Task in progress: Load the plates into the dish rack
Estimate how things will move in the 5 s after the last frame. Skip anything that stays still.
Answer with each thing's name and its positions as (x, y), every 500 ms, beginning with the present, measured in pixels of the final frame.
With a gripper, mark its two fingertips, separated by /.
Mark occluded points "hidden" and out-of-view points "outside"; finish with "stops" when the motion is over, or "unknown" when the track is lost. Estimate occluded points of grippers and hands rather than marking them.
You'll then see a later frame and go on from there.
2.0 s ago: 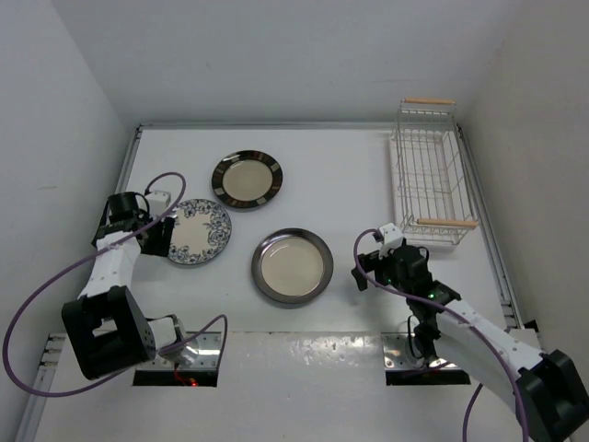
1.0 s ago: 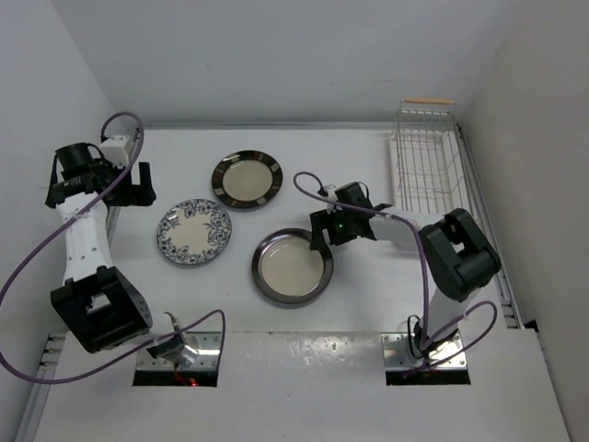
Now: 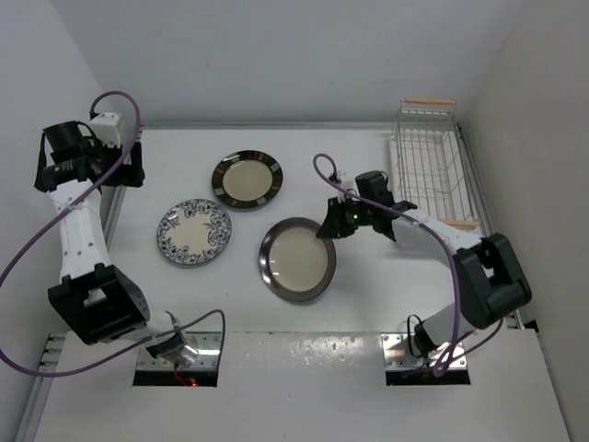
silver-rimmed cream plate: (297, 259) (383, 134) (446, 172) (450, 187) (450, 189) (453, 188) (456, 185) hidden (456, 185) stops
blue floral plate: (194, 232) (194, 232) (194, 232) (194, 232) (194, 232) (197, 235) (211, 243) (233, 229) (248, 227) (289, 199) (410, 117)
robot's left gripper: (107, 171)/(142, 174) (109, 173)/(141, 175) (128, 204)/(159, 206) (130, 206)/(161, 208) (141, 228)/(170, 231) (161, 243)/(174, 243) (179, 234)/(179, 234) (216, 199)/(216, 199) (237, 200)/(237, 200) (209, 172)/(231, 189) (156, 169)/(189, 176)
robot's right gripper: (318, 234)/(319, 233) (412, 116)/(413, 116) (476, 144)/(478, 143) (470, 165)/(471, 165) (464, 164)/(479, 161) (448, 165)/(479, 161) (439, 158)/(478, 152) (321, 187)/(342, 173) (272, 215)/(279, 209) (293, 197)/(294, 196) (435, 114)/(438, 114)

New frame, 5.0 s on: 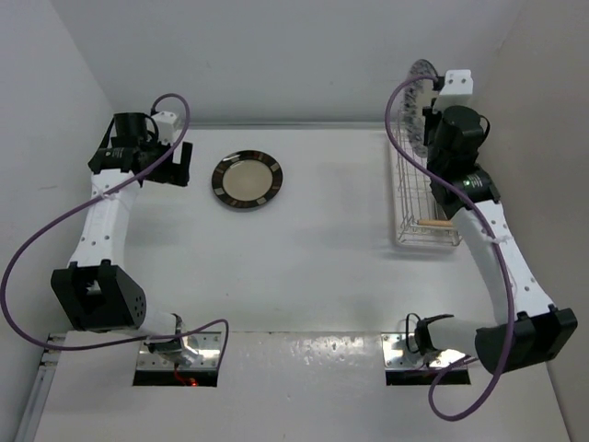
blue floral plate: (421, 109) (438, 171) (437, 183) (438, 182) (436, 180) (433, 181) (433, 184) stops
dark striped-rim plate: (247, 180) (247, 180) (247, 180) (247, 180) (247, 180) (247, 180) (247, 180) (247, 180) (252, 183) (264, 193) (272, 205)
robot's left gripper: (156, 171)/(189, 178) (158, 176)/(190, 182) (160, 178)/(192, 184) (162, 180)/(193, 186) (162, 180)/(193, 186) (162, 180)/(193, 186) (163, 181)/(194, 187) (167, 186)/(197, 191) (196, 191)/(219, 192) (232, 186)/(233, 186) (242, 193)/(242, 193)
robot's right gripper: (442, 116)/(445, 116) (453, 173)/(455, 173) (453, 178)/(456, 178) (454, 180)/(457, 180) (455, 174)/(458, 174) (453, 179)/(455, 179) (446, 183)/(451, 183) (438, 174)/(462, 174) (432, 155)/(466, 155) (426, 163)/(460, 162) (348, 180)/(372, 170)

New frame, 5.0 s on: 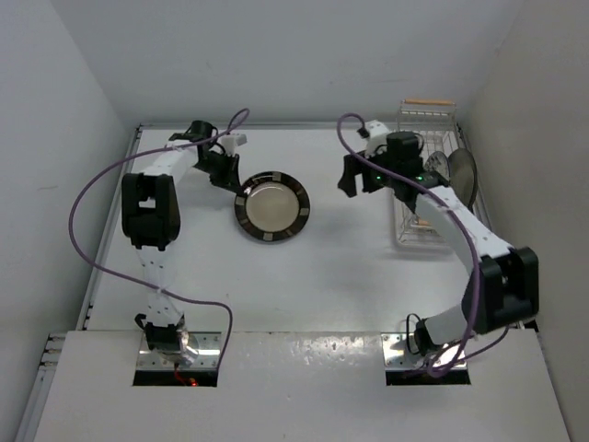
dark striped-rim plate: (272, 206) (278, 227) (276, 229) (301, 209) (348, 173) (368, 165) (395, 142) (423, 143) (424, 172) (421, 184) (422, 184)
robot's left gripper: (243, 193)/(243, 193) (261, 198)/(261, 198) (257, 199)/(257, 199) (215, 154)/(238, 166) (194, 158)/(220, 166) (195, 160)/(220, 169) (196, 162)/(221, 170) stops
robot's right gripper: (340, 184)/(363, 175) (303, 218)/(318, 215) (297, 225)/(299, 225) (327, 175)/(328, 175) (371, 140)/(373, 140) (382, 145)/(383, 145) (421, 108)/(422, 107) (447, 106)/(449, 106) (444, 134)/(445, 134) (435, 155)/(436, 155) (429, 150)/(438, 148)

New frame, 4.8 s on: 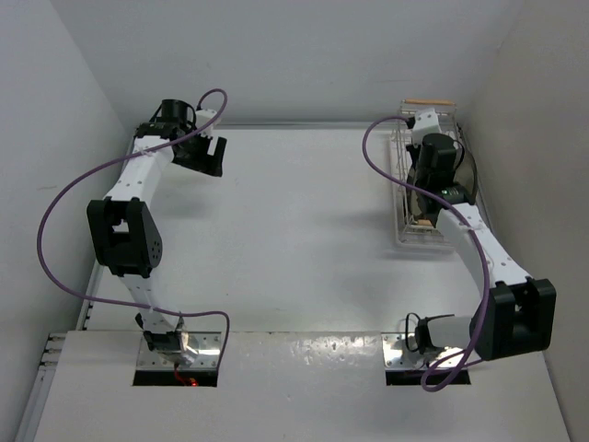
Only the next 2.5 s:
robot's left gripper: (198, 166)/(222, 174) (197, 166)/(222, 174) (180, 191)/(206, 198) (168, 225)/(196, 233) (169, 230)/(197, 238) (172, 231)/(200, 238)
robot's right gripper: (432, 153)/(435, 153) (417, 145)/(446, 139) (361, 206)/(389, 194) (344, 280)/(370, 273) (351, 276)/(380, 272) (353, 274)/(382, 271)

